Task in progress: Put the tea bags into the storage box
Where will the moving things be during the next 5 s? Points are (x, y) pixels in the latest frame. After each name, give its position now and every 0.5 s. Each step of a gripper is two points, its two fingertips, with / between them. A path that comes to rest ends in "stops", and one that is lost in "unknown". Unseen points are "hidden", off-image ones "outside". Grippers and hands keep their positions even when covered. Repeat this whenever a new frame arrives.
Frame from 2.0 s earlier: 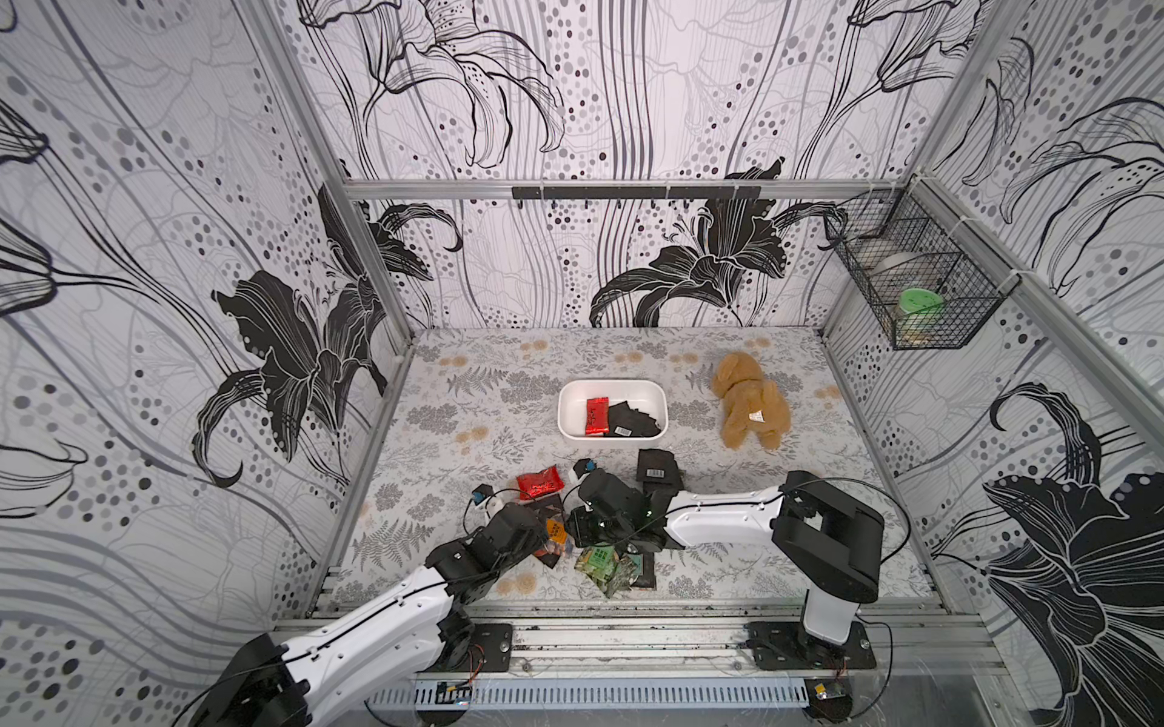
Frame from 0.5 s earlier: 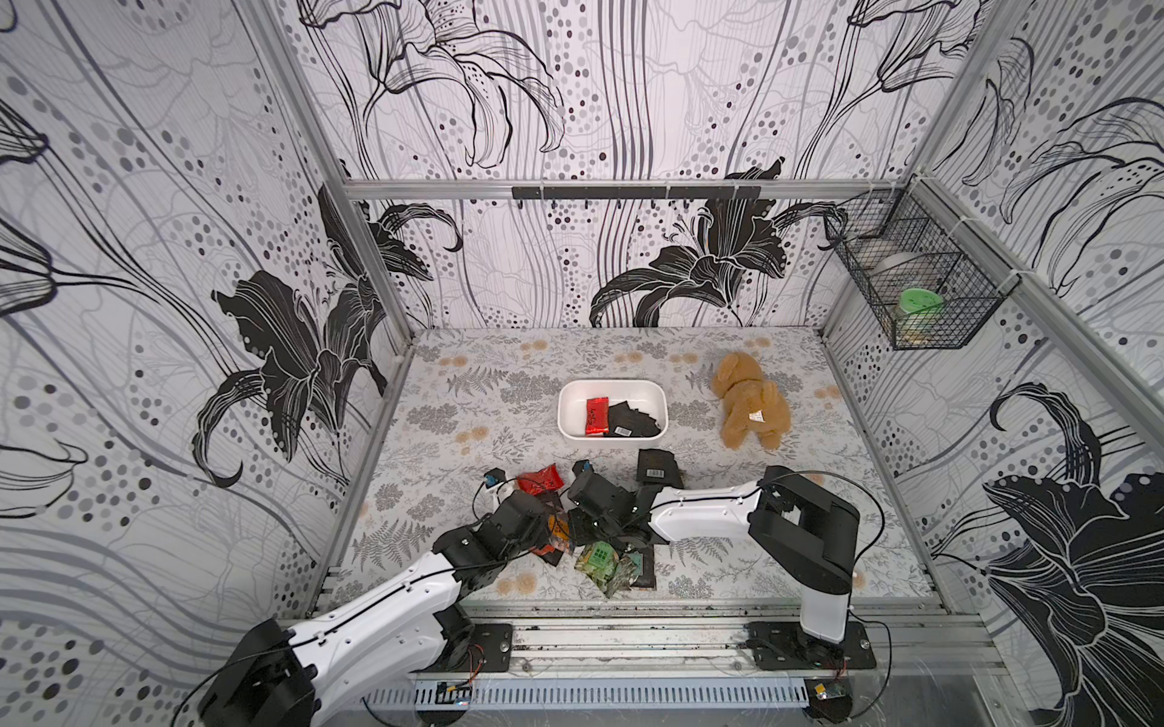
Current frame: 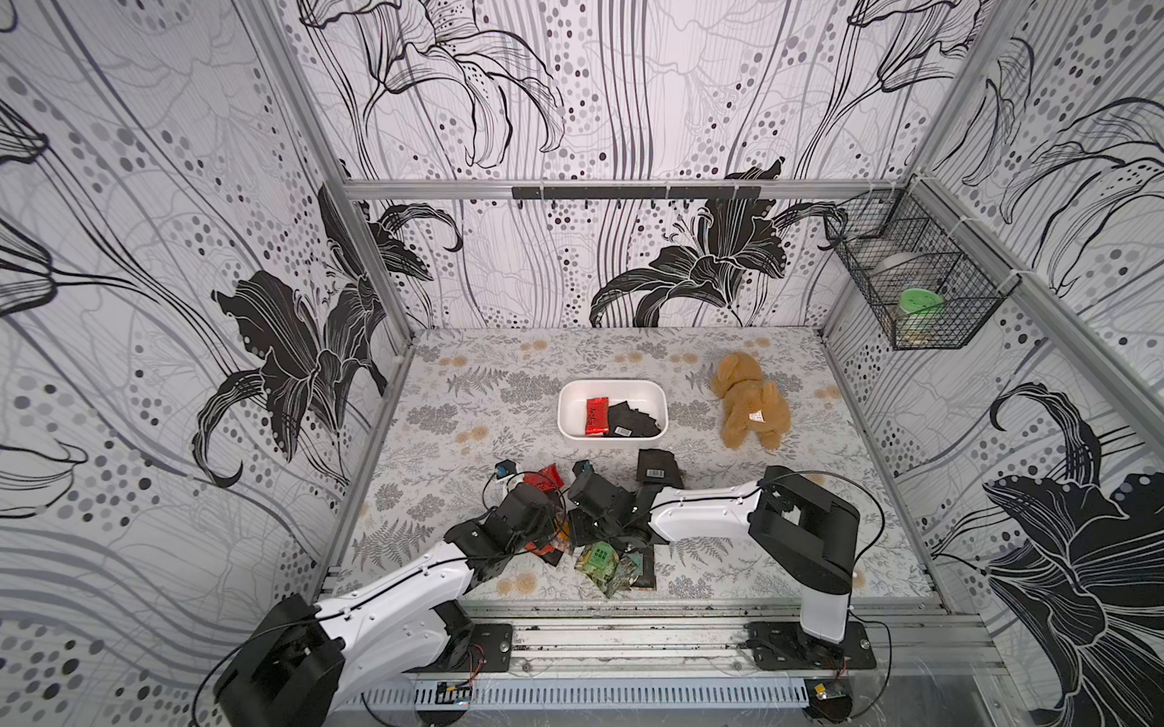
orange-label tea bag: (557, 529) (557, 527) (558, 527) (563, 527) (568, 466) hidden (627, 412) stops
robot's left gripper: (536, 511)/(551, 506) (533, 522)/(549, 516) (557, 528)/(568, 523) (563, 526)/(564, 525) (560, 467)/(561, 466) (616, 392)/(617, 392) (595, 395)/(619, 386) (546, 460)/(575, 447) (583, 552)/(596, 548) (588, 560)/(596, 556) (588, 560)/(597, 556)
robot's right gripper: (573, 525)/(574, 525) (573, 525)/(574, 525) (573, 525)/(574, 525) (577, 518)/(581, 517) (658, 465)/(697, 463) (680, 474)/(717, 474) (679, 475)/(715, 472) (656, 504)/(682, 498) (622, 543)/(635, 543) (616, 556)/(630, 558) (613, 557)/(627, 559)

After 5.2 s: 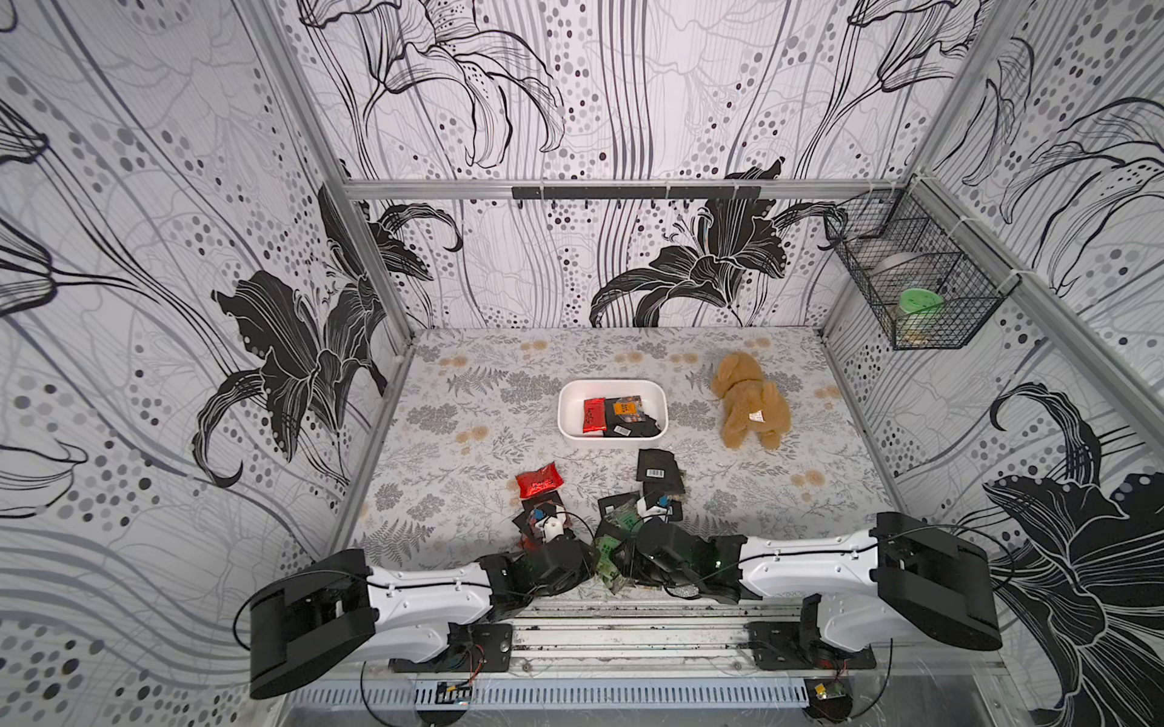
yellow-green tea bag: (606, 556) (607, 553) (606, 548) (620, 511) (654, 418) (624, 404) (615, 411) stops
robot's left gripper: (590, 559)/(599, 555) (592, 558)/(600, 554) (587, 558)/(597, 553) (558, 545)/(582, 531) (549, 552)/(577, 538) (553, 540)/(584, 526) (553, 535)/(578, 520) (578, 551)/(600, 539) (584, 558)/(604, 546) (585, 567)/(605, 554) (589, 570)/(606, 560)
robot's right gripper: (611, 556)/(625, 559) (606, 555)/(620, 557) (607, 552)/(607, 552) (608, 511)/(609, 511) (663, 415)/(663, 415) (616, 399)/(626, 402) (670, 421)/(693, 420) (650, 562)/(657, 560) (632, 554)/(634, 553) stops

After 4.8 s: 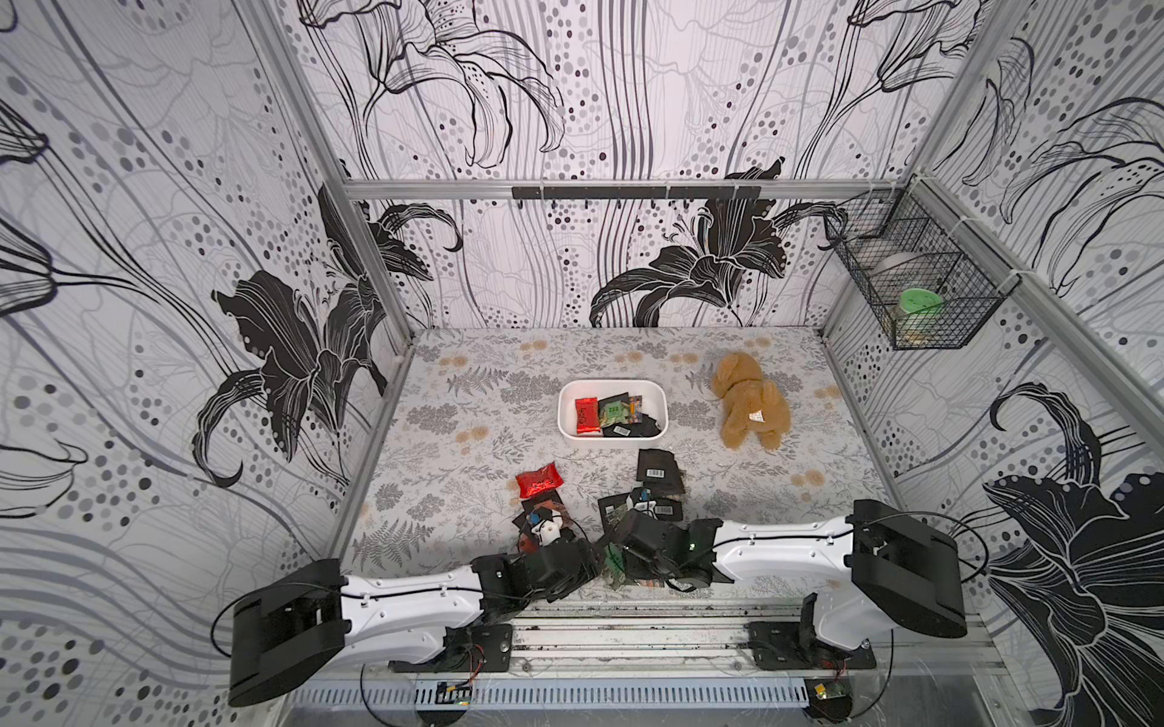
green-label tea bag: (613, 560) (611, 558) (611, 558) (611, 557) (607, 549) (580, 523) hidden hidden (620, 422) stops
robot's left gripper: (584, 568)/(604, 556) (603, 572)/(617, 564) (609, 567)/(620, 560) (613, 561)/(622, 556) (616, 558)/(618, 557) (579, 522)/(581, 522) (569, 439)/(572, 438) (616, 402)/(622, 400) (542, 411)/(577, 395) (539, 497)/(572, 482) (579, 546)/(604, 535)
robot's right gripper: (631, 555)/(631, 555) (629, 555)/(630, 555) (629, 555)/(630, 555) (629, 555)/(630, 555) (638, 546)/(641, 546) (695, 499)/(713, 500) (695, 506)/(708, 505) (699, 505)/(712, 503) (697, 509)/(711, 507) (700, 521)/(714, 523) (669, 560)/(682, 560)

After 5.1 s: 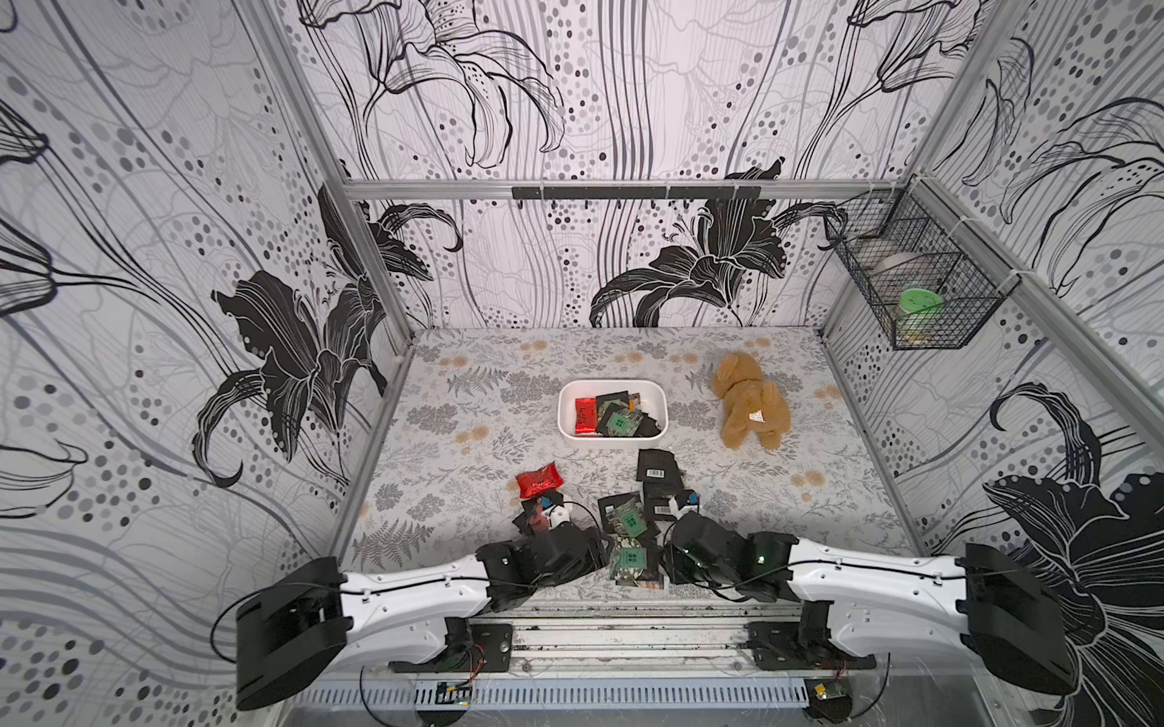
green-label tea bag: (633, 562) (633, 562) (633, 561) (630, 559) (628, 556) (626, 549) (622, 516) (618, 454) (613, 404) stops
robot's left gripper: (589, 553)/(613, 543) (603, 560)/(625, 550) (607, 562)/(629, 552) (613, 563)/(630, 554) (615, 559)/(631, 550) (636, 562)/(639, 561) (622, 533)/(623, 532) (605, 430)/(607, 429) (623, 391)/(625, 391) (580, 398)/(605, 388) (584, 470)/(613, 463)
robot's right gripper: (658, 559)/(668, 558) (643, 550)/(652, 549) (648, 557)/(655, 556) (647, 556)/(653, 555) (645, 555)/(651, 554) (647, 554)/(653, 554) (666, 526)/(683, 523) (683, 509)/(700, 505) (686, 513)/(704, 509) (681, 514)/(699, 509) (670, 528)/(686, 526)

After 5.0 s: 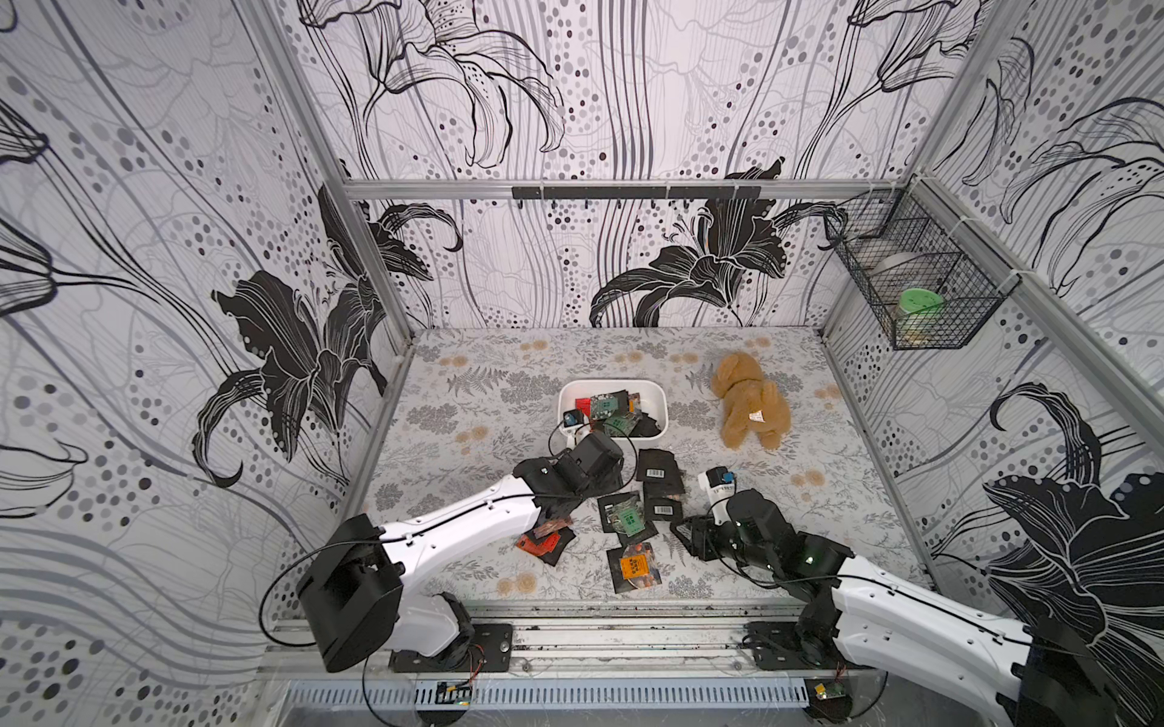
robot's left gripper: (584, 470)/(613, 463) (592, 544)/(616, 537) (599, 571)/(621, 561) (602, 577)/(624, 566) (599, 577)/(619, 566) (610, 576)/(626, 567) (615, 574)/(619, 571) (604, 565)/(604, 565) (576, 507)/(577, 506) (579, 416)/(580, 416) (608, 400)/(609, 400)
robot's right gripper: (670, 528)/(686, 526) (660, 558)/(664, 557) (642, 559)/(643, 559) (644, 560)/(645, 560) (637, 560)/(638, 560) (636, 559)/(637, 559) (638, 561)/(639, 561) (662, 544)/(667, 543) (692, 477)/(702, 476) (681, 493)/(692, 491) (679, 490)/(694, 487)

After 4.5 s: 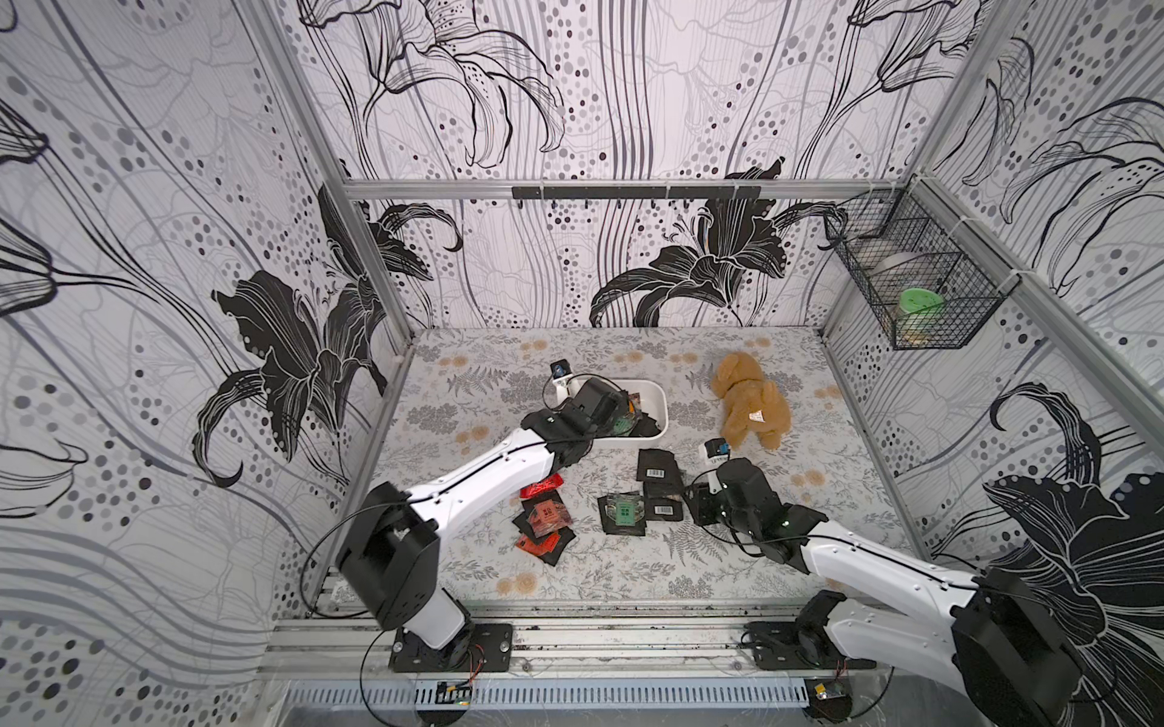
robot's left gripper: (583, 412)/(584, 412) (608, 399)/(609, 399) (553, 402)/(582, 391) (550, 473)/(576, 461) (591, 497)/(607, 490) (602, 498)/(619, 491) (600, 504)/(617, 497) (610, 509)/(626, 502) (620, 515)/(628, 511) (610, 510)/(611, 509) (573, 460)/(574, 460)
robot's right gripper: (681, 492)/(692, 490) (679, 491)/(694, 488) (675, 494)/(690, 490) (672, 497)/(684, 493) (639, 493)/(640, 493) (640, 506)/(640, 505) (641, 510)/(641, 510) (639, 510)/(640, 510) (638, 511)/(638, 511) (656, 495)/(660, 493) (669, 484)/(709, 474)

